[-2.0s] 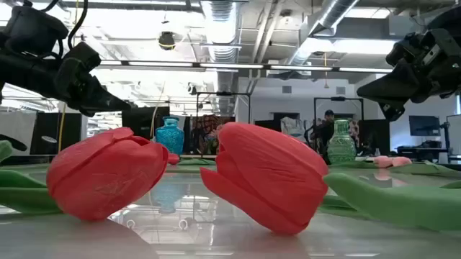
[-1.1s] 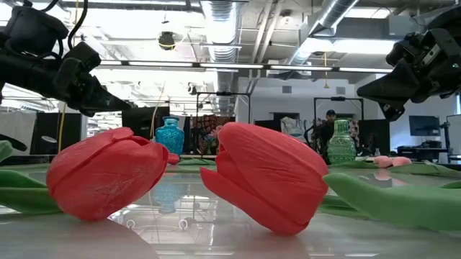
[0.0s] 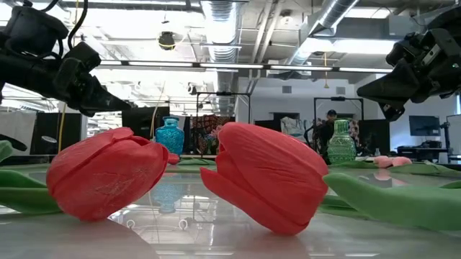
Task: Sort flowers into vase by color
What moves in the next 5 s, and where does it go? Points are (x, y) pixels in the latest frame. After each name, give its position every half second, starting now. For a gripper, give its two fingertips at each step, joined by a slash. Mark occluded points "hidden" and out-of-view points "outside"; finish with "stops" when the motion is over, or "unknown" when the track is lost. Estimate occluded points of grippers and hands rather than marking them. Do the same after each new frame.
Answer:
pink tulip: (428, 168) (428, 168) (428, 168) (428, 168) (428, 168) (428, 168) (428, 168) (428, 168) (427, 168) (423, 168) (384, 139)
robot's left gripper: (129, 111)/(129, 111) (129, 111)/(129, 111) (134, 94)/(134, 94) (145, 30)/(145, 30) outside (171, 6)/outside (167, 17)/outside (166, 19)/outside (165, 21)/outside stops
robot's right gripper: (359, 96)/(358, 98) (359, 96)/(358, 98) (357, 84)/(356, 86) (349, 50)/(349, 53) (344, 41)/(346, 44) (360, 54)/(371, 65) (387, 97)/(410, 98) (426, 149)/(458, 146) (434, 173)/outside (441, 172)/(447, 172) (382, 139)/(383, 139)

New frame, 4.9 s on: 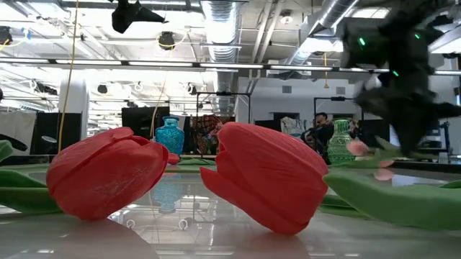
pink tulip: (398, 153) (326, 80) (313, 55) (316, 55) (323, 62) (327, 73) (329, 84) (330, 90) (329, 94) stops
robot's left gripper: (165, 21)/outside (162, 26)/(167, 5) (162, 26)/(167, 5) (161, 30)/(168, 11) (160, 31)/(168, 13) (160, 31)/(168, 14) (160, 31)/(168, 13) (159, 31)/(168, 13) (160, 31)/(168, 13) (160, 30)/(168, 11) (149, 24)/outside
robot's right gripper: (406, 153)/(408, 153) (315, 71)/(316, 72) (304, 44)/(305, 44) (318, 33)/(318, 33) (323, 54)/(324, 54) (323, 66)/(324, 66) (325, 81)/(326, 81) (330, 87)/(334, 87) (341, 84)/(352, 85) (340, 66)/(350, 71) (330, 43)/(339, 57)

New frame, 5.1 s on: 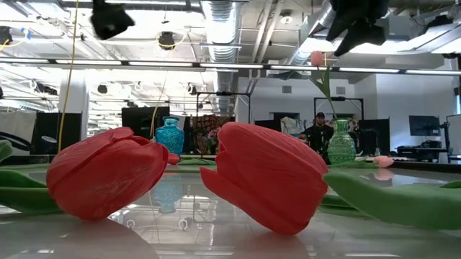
pink tulip: hidden hidden hidden hidden hidden hidden (61, 101) (94, 77) (122, 57) (134, 50) hidden
red tulip: (85, 177) (85, 177) (85, 177) (85, 177) (84, 177) (88, 175) (124, 175) (137, 174) (128, 173) (116, 170) (112, 170)
yellow-peach tulip: hidden hidden hidden hidden hidden hidden (32, 132) (89, 115) (145, 123) (174, 157) (180, 163)
robot's left gripper: (135, 24)/outside (28, 57)/(25, 21) outside outside outside outside (55, 119)/(55, 119) (126, 39)/(126, 39) (135, 10)/(135, 10) (137, 12)/(137, 12) (160, 33)/(160, 33)
robot's right gripper: (328, 42)/(336, 57) (309, 58)/(314, 71) (307, 68)/(310, 79) (310, 66)/(312, 79) (307, 68)/(310, 80) (306, 70)/(309, 81) (306, 70)/(309, 81) (306, 70)/(309, 81) (306, 69)/(309, 81) (288, 56)/(293, 71) (249, 5)/(246, 8)

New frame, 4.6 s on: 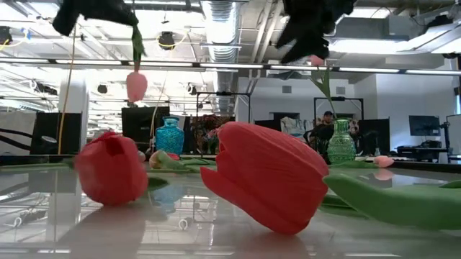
pink tulip: (137, 49) hidden hidden hidden hidden hidden hidden hidden hidden (334, 18) (344, 40)
robot's left gripper: (140, 25)/(140, 25) (167, 25)/(167, 25) outside outside outside outside outside outside (235, 13)/outside (235, 24)/(235, 3) (235, 26)/(235, 5)
robot's right gripper: (278, 47)/(283, 63) outside outside outside outside outside outside outside outside (320, 5)/(320, 5) (335, 43)/(336, 43)

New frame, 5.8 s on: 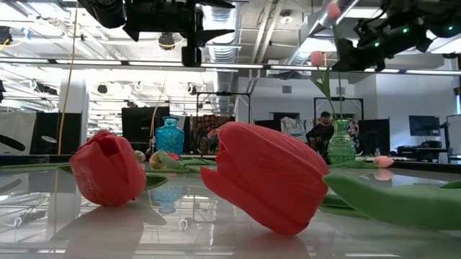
pink tulip: (339, 63) (337, 73) (338, 77) (335, 85) (333, 88) (331, 92) (329, 95) stops
robot's left gripper: (235, 30)/(236, 10) (235, 31)/(236, 11) (235, 31)/(236, 10) (235, 31)/(236, 10) (235, 31)/(236, 10) (234, 31)/(235, 10) (234, 31)/(235, 10) (234, 33)/(235, 11) (233, 39)/(234, 16) (263, 93)/(269, 83) (289, 155)/(296, 154)
robot's right gripper: (331, 69)/(332, 69) (331, 77)/(331, 77) (331, 79)/(333, 79) (329, 78)/(335, 80) (327, 79)/(337, 82) (327, 80)/(337, 83) (330, 73)/(340, 76) (328, 74)/(334, 79) (335, 84)/(337, 91) (341, 91)/(342, 99) (345, 87)/(345, 97)

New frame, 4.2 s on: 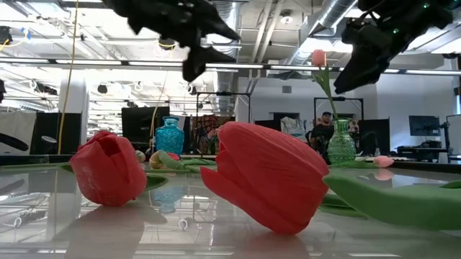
pink tulip: (352, 164) (352, 164) (352, 164) (352, 164) (352, 164) (352, 164) (352, 164) (352, 164) (352, 164) (368, 164) (363, 150)
robot's left gripper: (236, 62)/(240, 43) (283, 113)/(291, 110) (290, 158)/(297, 158) (289, 154)/(295, 153) (271, 107)/(275, 103) (211, 75)/(215, 71) (188, 62)/(192, 57) stops
robot's right gripper: (334, 85)/(336, 93) (344, 89)/(344, 98) (345, 87)/(345, 97) (345, 88)/(344, 97) (339, 103)/(338, 109) (301, 136)/(304, 136) (281, 154)/(288, 154) (279, 157)/(286, 157) (294, 168)/(300, 167) (298, 174)/(300, 174) (282, 137)/(282, 137)

